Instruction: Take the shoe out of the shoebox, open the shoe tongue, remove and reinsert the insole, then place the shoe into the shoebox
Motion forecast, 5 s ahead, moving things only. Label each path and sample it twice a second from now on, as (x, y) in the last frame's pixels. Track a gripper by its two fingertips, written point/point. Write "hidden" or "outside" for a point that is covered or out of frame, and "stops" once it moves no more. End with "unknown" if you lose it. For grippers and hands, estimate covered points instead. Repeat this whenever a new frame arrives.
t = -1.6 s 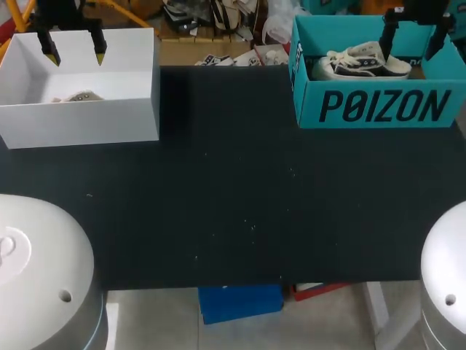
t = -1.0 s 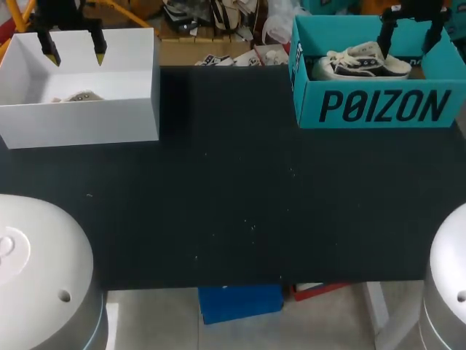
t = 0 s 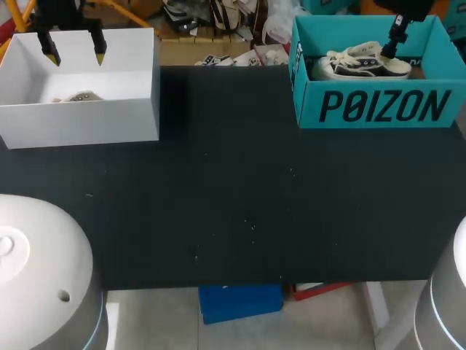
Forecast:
black and white canvas sneaker: (362, 66) (362, 66) (362, 66) (362, 66) (362, 66) (365, 64) (368, 61) (371, 50) (373, 34) (345, 51) (297, 92)
robot's right gripper: (382, 60)/(395, 35) (371, 52)/(375, 36) (370, 59)/(373, 47) (371, 63)/(373, 53) (368, 74)/(369, 64) (365, 80)/(366, 74) (368, 69)/(368, 69) (385, 52)/(385, 51) (395, 31)/(395, 31) (335, 39)/(335, 38) (276, 91)/(277, 90)

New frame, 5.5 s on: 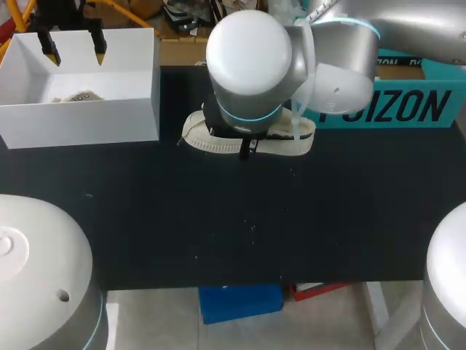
black and white canvas sneaker: (248, 132) (233, 166) (225, 183) stops
robot's right gripper: (251, 138)/(251, 137) (236, 174)/(236, 173) (227, 193)/(227, 191) (226, 192)/(232, 165) (247, 165)/(246, 130) (271, 156)/(263, 122) (273, 158)/(265, 124) (280, 158)/(273, 124) (275, 179)/(271, 147) (265, 196)/(261, 166) (261, 202)/(258, 173)

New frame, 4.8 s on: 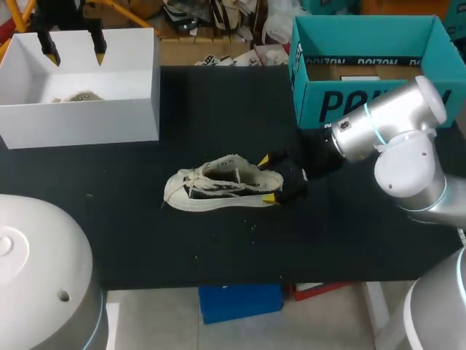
robot's left gripper: (60, 63)/(98, 63) (60, 63)/(98, 63) (60, 63)/(98, 63) (60, 63)/(98, 63) (60, 63)/(98, 63) (60, 63)/(98, 63) (61, 63)/(99, 64) (97, 76)/(137, 80) (106, 83)/(147, 88) (130, 92)/(171, 99) (166, 117)/(204, 127)
robot's right gripper: (262, 201)/(258, 172) (261, 200)/(258, 172) (267, 196)/(264, 167) (269, 197)/(268, 169) (266, 201)/(265, 173) (260, 202)/(260, 174) stops

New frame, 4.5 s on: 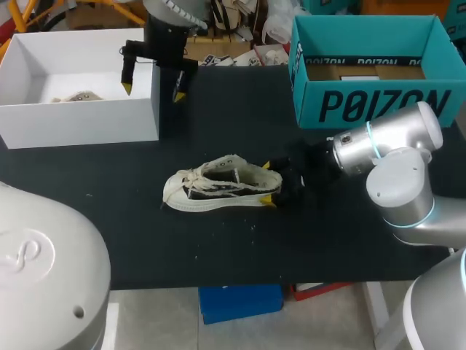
robot's left gripper: (130, 92)/(171, 99) (166, 117)/(204, 127) (194, 137)/(230, 150) (212, 155)/(246, 168) (210, 169)/(243, 182) (209, 175)/(231, 184) (218, 177)/(218, 177) (212, 162)/(212, 162) (194, 172)/(195, 173) (184, 182)/(185, 182) (186, 187)/(187, 187)

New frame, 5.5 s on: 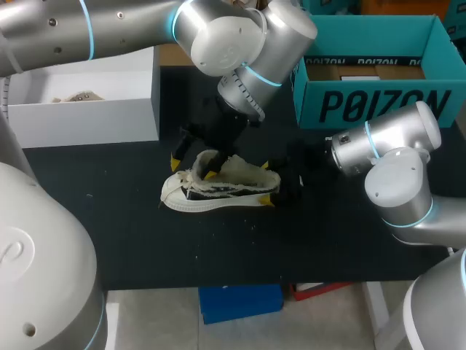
robot's left gripper: (176, 170)/(200, 178) (181, 137)/(218, 152) (213, 147)/(222, 153) (219, 152)/(219, 152) (224, 156)/(224, 156) (221, 162)/(221, 162) (228, 176)/(228, 176) (233, 186)/(233, 186) (238, 198)/(238, 198) (237, 196)/(237, 202) (232, 194)/(234, 202)

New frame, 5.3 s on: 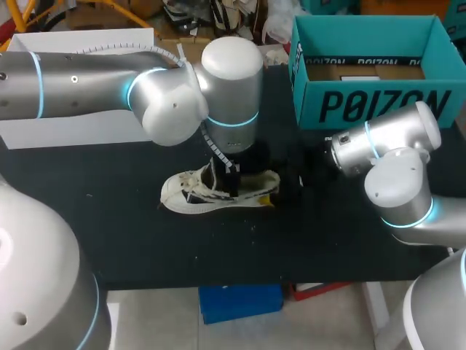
insole with blue underside: (221, 192) hidden hidden hidden hidden (223, 189) (227, 185) (232, 182) stops
robot's left gripper: (229, 194)/(231, 204) (221, 191)/(223, 202) (220, 182)/(222, 195) (220, 180)/(221, 192) (223, 189)/(223, 190) (225, 187)/(225, 187) (225, 179)/(225, 179) (232, 182)/(232, 183) (248, 178)/(246, 190) (258, 177)/(256, 190) (266, 177)/(265, 185)

